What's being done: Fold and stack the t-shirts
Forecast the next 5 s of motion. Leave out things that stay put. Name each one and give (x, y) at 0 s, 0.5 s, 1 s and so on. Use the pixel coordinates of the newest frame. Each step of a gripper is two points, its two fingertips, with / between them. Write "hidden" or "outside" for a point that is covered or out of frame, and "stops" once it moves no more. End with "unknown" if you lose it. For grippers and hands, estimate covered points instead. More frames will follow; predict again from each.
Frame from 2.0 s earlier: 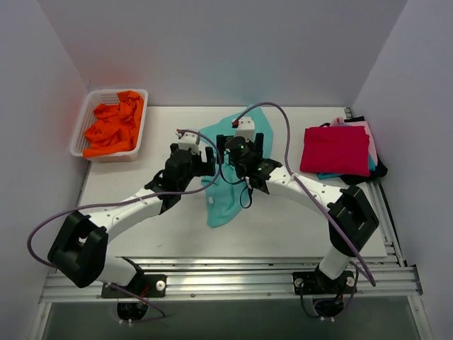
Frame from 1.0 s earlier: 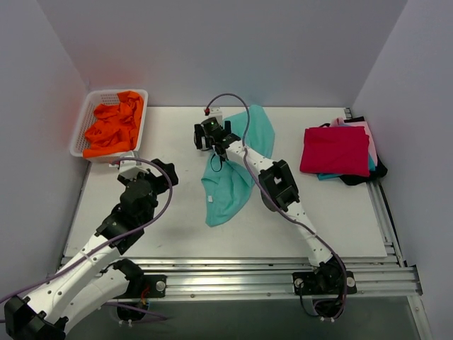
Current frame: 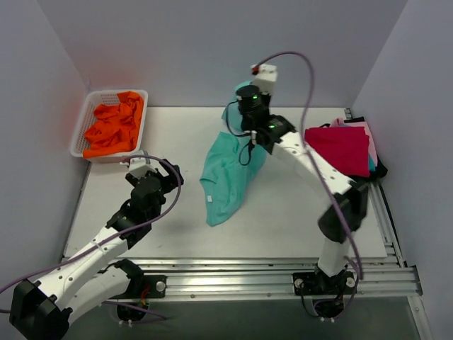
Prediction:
teal t-shirt: (234, 161) (253, 178) stops
left gripper: (178, 166)/(163, 160) (183, 168)/(172, 161) (207, 149)/(196, 140) (190, 157)/(181, 148) (185, 159)/(176, 149) (185, 159)/(175, 150) (189, 152)/(178, 140) (200, 126)/(187, 109) (218, 123)/(205, 104) (228, 129)/(216, 111) (224, 139)/(220, 136)
right gripper: (241, 92)/(246, 90) (281, 146)/(315, 155) (264, 129)/(304, 138) (235, 145)/(263, 149) (230, 149)/(253, 151) (235, 149)/(252, 151) (241, 149)/(252, 149) (251, 144)/(256, 144) (258, 148)/(263, 148) (265, 147)/(269, 147) (269, 147)/(273, 147)

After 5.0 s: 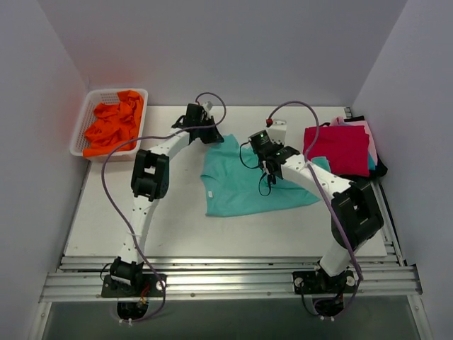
teal t-shirt: (254, 180) (241, 171) (230, 188) (209, 202) (222, 189) (224, 178) (226, 170) stops
left gripper: (224, 140)/(220, 138) (187, 130)/(184, 127) (126, 155)/(124, 152) (110, 160)/(107, 158) (151, 120)/(148, 117) (175, 107)/(169, 106) (177, 100)/(152, 102) (174, 103)/(131, 109) (198, 191)/(170, 181) (209, 248)/(184, 226) (200, 246)/(174, 226)
right gripper: (269, 147)/(273, 147) (298, 142)/(301, 140) (343, 145)/(346, 143) (331, 139)/(334, 137) (295, 104)/(298, 102) (276, 112)/(283, 112) (273, 105)/(302, 106) (273, 98)/(315, 110) (278, 144)/(320, 159) (280, 165)/(326, 180) (280, 163)/(327, 178)

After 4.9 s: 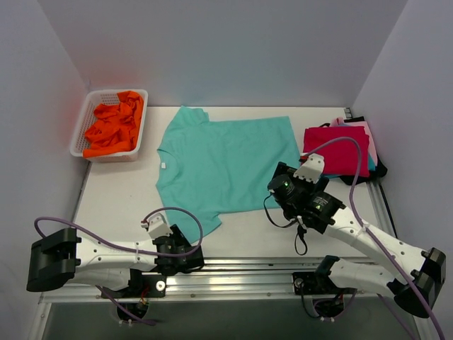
teal t-shirt: (226, 170) (226, 170) (226, 169) (224, 169) (224, 169) (224, 169) (223, 169) (224, 168) (224, 164) (225, 157) (225, 155)
left gripper: (200, 247)/(174, 226) (202, 239)/(176, 223) (192, 233)/(172, 221) (180, 224)/(166, 216) (174, 216)/(167, 211) (173, 215)/(168, 211) (173, 214)/(168, 211) (170, 212)/(167, 209) (173, 201)/(170, 198) (180, 143)/(167, 127) (176, 122)/(160, 100)
right gripper: (280, 163)/(328, 178) (275, 163)/(321, 178) (287, 178)/(323, 185) (295, 190)/(323, 193) (294, 197)/(315, 204) (296, 200)/(305, 205) (296, 201)/(301, 204) (296, 196)/(300, 198) (293, 183)/(297, 185) (279, 137)/(299, 149) (278, 128)/(303, 141)

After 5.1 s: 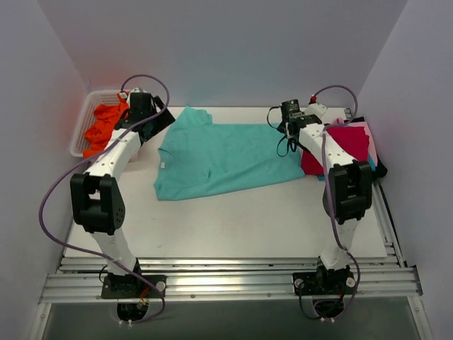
teal t-shirt: (225, 155) (225, 155) (225, 155) (227, 154) (228, 155) (222, 173) (225, 190) stops
left gripper: (174, 120)/(158, 97) (184, 177)/(170, 152) (181, 193)/(165, 170) (176, 187)/(167, 175) (169, 190)/(167, 187) (158, 204)/(156, 201) (161, 211)/(144, 193) (168, 171)/(147, 148) (184, 118)/(168, 98) (199, 126)/(185, 104) (199, 131)/(190, 117)
right gripper: (279, 128)/(304, 141) (278, 167)/(309, 186) (278, 173)/(308, 190) (289, 172)/(305, 181) (294, 176)/(298, 178) (288, 191)/(292, 193) (291, 196)/(316, 209) (290, 169)/(326, 182) (282, 145)/(322, 161) (287, 145)/(328, 162) (289, 146)/(330, 163)

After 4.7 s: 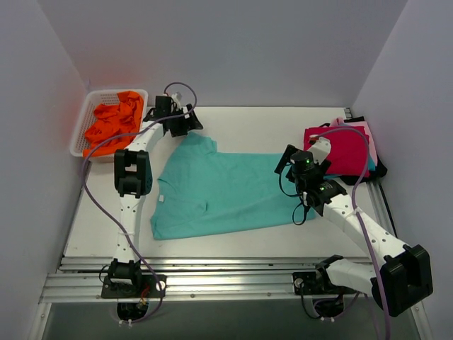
teal t-shirt: (225, 191) (225, 191) (225, 191) (224, 192) (223, 192) (223, 191) (224, 191) (224, 189) (224, 187) (226, 199) (225, 203)
left gripper: (202, 127)/(189, 105) (198, 133)/(191, 123) (191, 137)/(187, 135) (182, 140)/(178, 140) (177, 142)/(173, 141) (177, 142)/(173, 141) (177, 142)/(173, 142) (175, 142)/(171, 141) (171, 139)/(168, 138) (181, 170)/(161, 167) (185, 193)/(164, 185)
right gripper: (289, 146)/(330, 162) (290, 146)/(330, 163) (282, 142)/(321, 155) (271, 137)/(303, 144) (272, 141)/(294, 145) (278, 144)/(288, 146) (281, 145)/(286, 147) (282, 143)/(285, 145) (282, 139)/(285, 140) (287, 162)/(314, 166) (290, 173)/(328, 179)

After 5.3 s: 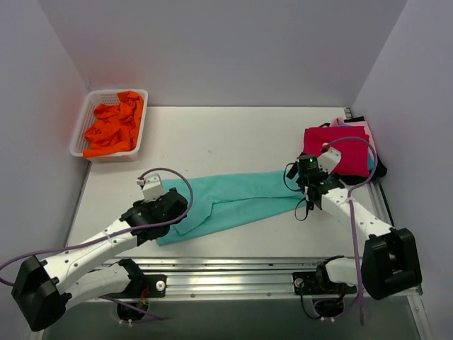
teal t-shirt: (224, 203) (225, 202) (226, 196) (219, 187) (208, 177) (198, 182) (195, 183) (195, 182) (202, 176) (203, 180) (203, 181)
left gripper: (185, 202)/(172, 188) (200, 189)/(184, 180) (199, 174)/(195, 172) (197, 144)/(194, 143) (206, 131)/(202, 130) (196, 93)/(168, 95) (178, 142)/(147, 138) (184, 185)/(169, 167) (185, 195)/(173, 171) (186, 199)/(176, 174) (193, 220)/(183, 199)
right gripper: (291, 173)/(328, 180) (280, 175)/(305, 180) (288, 179)/(293, 181) (269, 202)/(274, 205) (215, 225)/(220, 227) (198, 212)/(233, 213) (214, 168)/(241, 169) (209, 172)/(220, 172) (213, 167)/(222, 167) (200, 157)/(231, 159) (229, 185)/(263, 189)

